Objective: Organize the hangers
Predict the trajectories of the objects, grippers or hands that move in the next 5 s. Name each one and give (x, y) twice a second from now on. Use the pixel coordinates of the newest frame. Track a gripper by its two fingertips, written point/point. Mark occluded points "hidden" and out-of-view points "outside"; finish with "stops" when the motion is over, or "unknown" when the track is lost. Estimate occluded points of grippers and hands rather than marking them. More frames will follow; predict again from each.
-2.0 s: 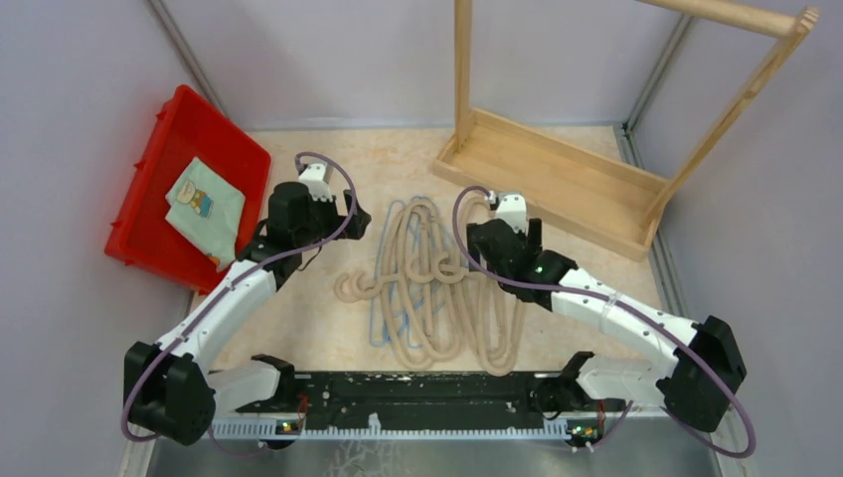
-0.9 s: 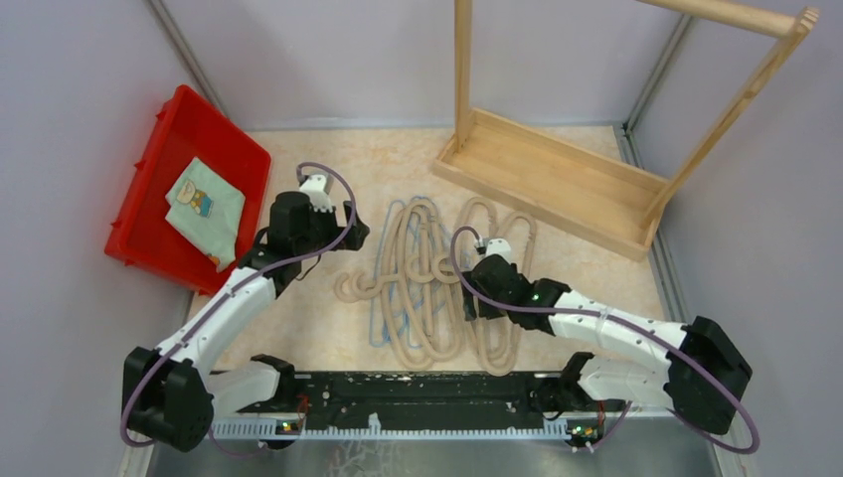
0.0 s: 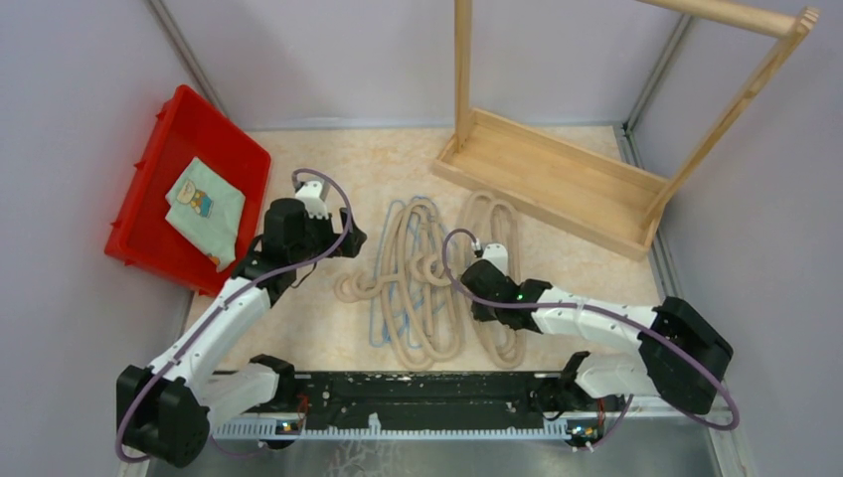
beige plastic hanger: (490, 279) (531, 188) (568, 78) (610, 61) (640, 69) (644, 74) (649, 79) (644, 80) (623, 75) (628, 70) (634, 76)
robot's right gripper: (477, 306)/(480, 305) (491, 221)/(496, 221) (529, 93)/(533, 95) (573, 53)/(576, 56) (612, 67)/(614, 71) (622, 83)/(630, 100) (620, 116)/(640, 139) (601, 185)/(628, 204) (515, 234)/(544, 239) (471, 275)/(496, 271) (463, 297)/(485, 291)

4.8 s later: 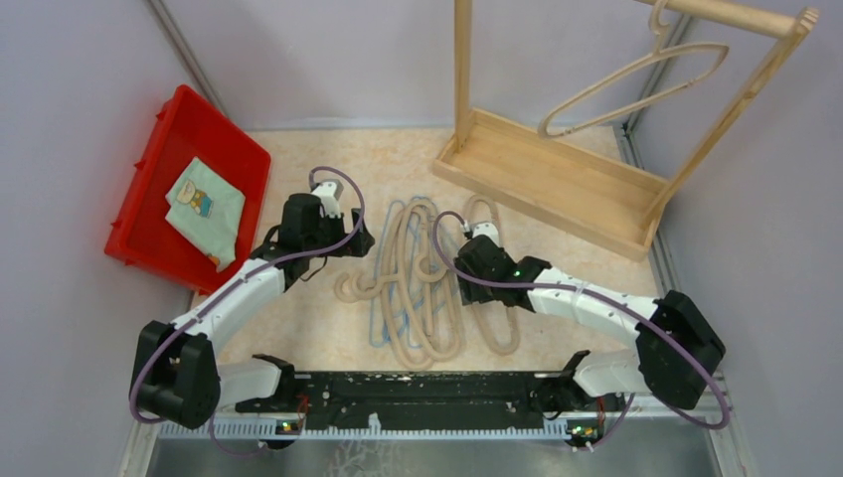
beige plastic hanger: (481, 273) (483, 274) (468, 211) (459, 126) (519, 65) (554, 51) (573, 53) (578, 57) (563, 59) (570, 67) (568, 72)
robot's right gripper: (465, 292)/(488, 286) (472, 307)/(482, 304) (459, 262)/(463, 261) (424, 163)/(429, 163) (480, 85)/(484, 87) (507, 54)/(510, 57) (537, 46)/(539, 49) (540, 57)/(548, 72) (518, 100)/(533, 114) (519, 193)/(541, 202) (460, 266)/(482, 263)

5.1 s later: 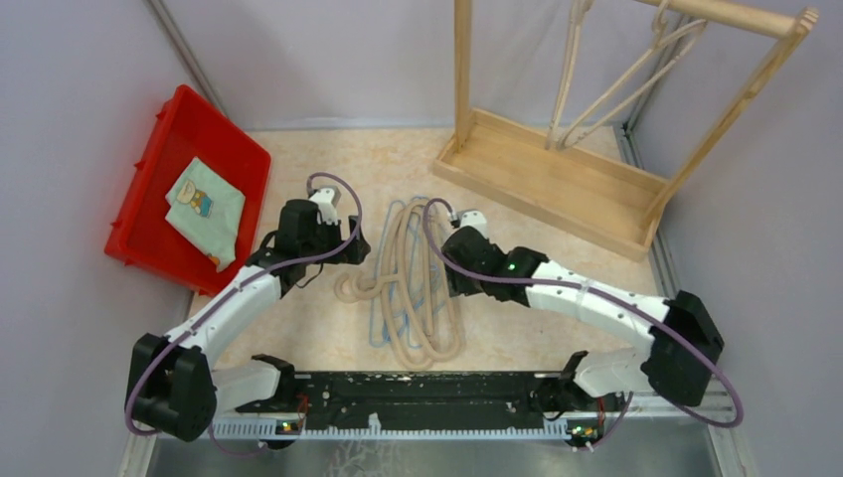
beige plastic hanger: (566, 72) (560, 66) (571, 55) (572, 59) (567, 65) (566, 70) (569, 70) (573, 68) (576, 68) (587, 68) (578, 68)
beige plastic hanger: (421, 279) (421, 279) (421, 279) (424, 259) (425, 225) (447, 171) (479, 91) (503, 47) (517, 42) (524, 40) (519, 47)
robot's left gripper: (337, 245)/(369, 248) (326, 251)/(358, 247) (312, 257)/(342, 245) stops
robot's right gripper: (451, 282)/(470, 277) (415, 302)/(430, 293) (403, 312)/(416, 304) (416, 320)/(422, 316) (425, 297)/(428, 295) (414, 219)/(418, 218) (438, 123)/(441, 124) (468, 56)/(470, 58) (473, 38)/(474, 40) (488, 30)/(491, 40) (479, 35)/(493, 54)

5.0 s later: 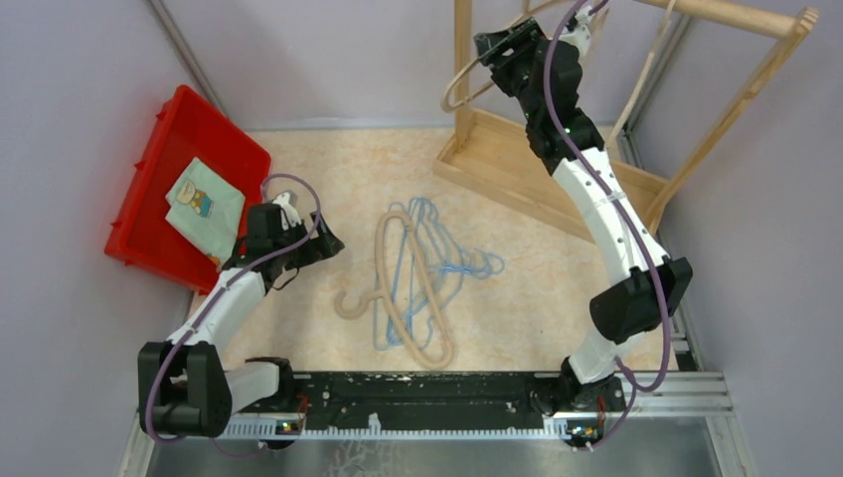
beige plastic hanger: (404, 291) (404, 291) (404, 291) (404, 291) (404, 291) (401, 293) (432, 256) (533, 234) (599, 194) (677, 138) (612, 118)
robot's left gripper: (313, 254)/(342, 244) (314, 255)/(343, 245) (315, 256)/(344, 245) (316, 258)/(345, 248) (314, 256)/(343, 246) (314, 260)/(343, 249) (313, 258)/(341, 247) (319, 251)/(347, 240) (321, 244)/(348, 233) stops
robot's right gripper: (477, 38)/(493, 56) (455, 99)/(485, 107) (423, 250)/(449, 239) (395, 335)/(413, 318) (403, 354)/(419, 339) (415, 345)/(419, 342) (433, 316)/(438, 314) (508, 282)/(513, 284) (538, 239)/(542, 242) (587, 180)/(590, 184) (524, 172)/(529, 175)

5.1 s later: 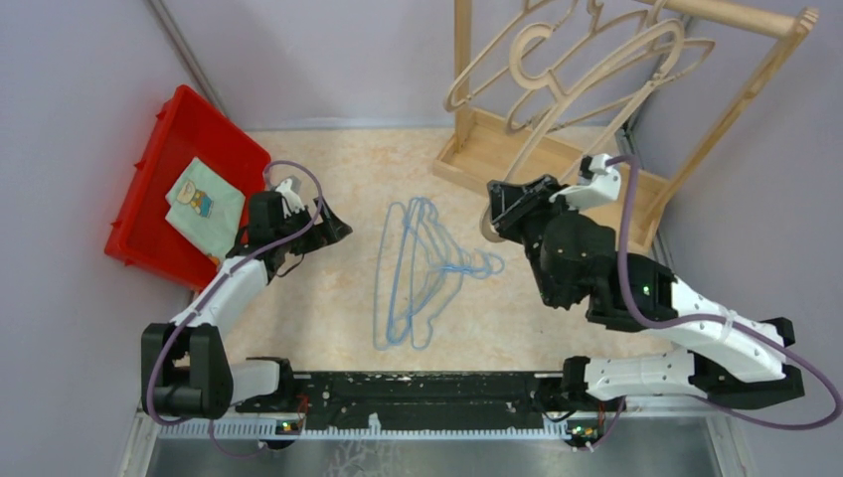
beige plastic hanger: (580, 116) (606, 118) (602, 109) (632, 91) (640, 88) (654, 85) (674, 84) (690, 86) (679, 85) (669, 86) (666, 87)
robot's right gripper: (499, 180)/(504, 183) (523, 168)/(528, 172) (522, 158)/(526, 161) (552, 131)/(556, 135) (568, 116)/(571, 121) (571, 112)/(574, 116) (591, 101)/(593, 105) (613, 109)/(614, 114) (614, 106)/(615, 110) (609, 104)/(609, 121) (635, 113)/(643, 137)

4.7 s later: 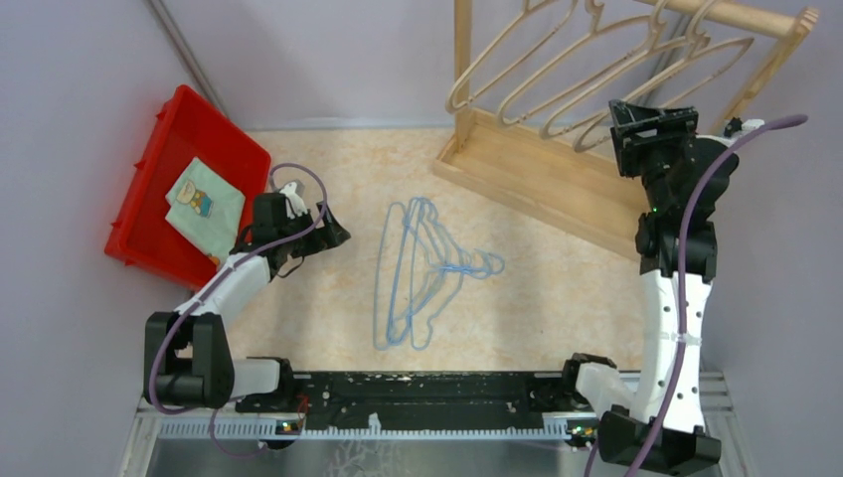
robot's left gripper: (320, 243)/(349, 235) (321, 243)/(349, 234) (343, 154)/(373, 150) (356, 166)/(385, 163) (350, 175)/(381, 173) (346, 184)/(377, 183) (344, 187)/(375, 189) (341, 193)/(373, 194) (340, 199)/(372, 200) (336, 203)/(368, 204) (335, 206)/(367, 207)
robot's right gripper: (616, 102)/(617, 126) (650, 109)/(662, 127) (618, 91)/(630, 101) (529, 37)/(544, 43) (447, 24)/(464, 28) (432, 8)/(451, 12) (432, 2)/(464, 10) outside/(486, 9) outside/(522, 3) (515, 9)/(550, 24) (557, 7)/(591, 30)

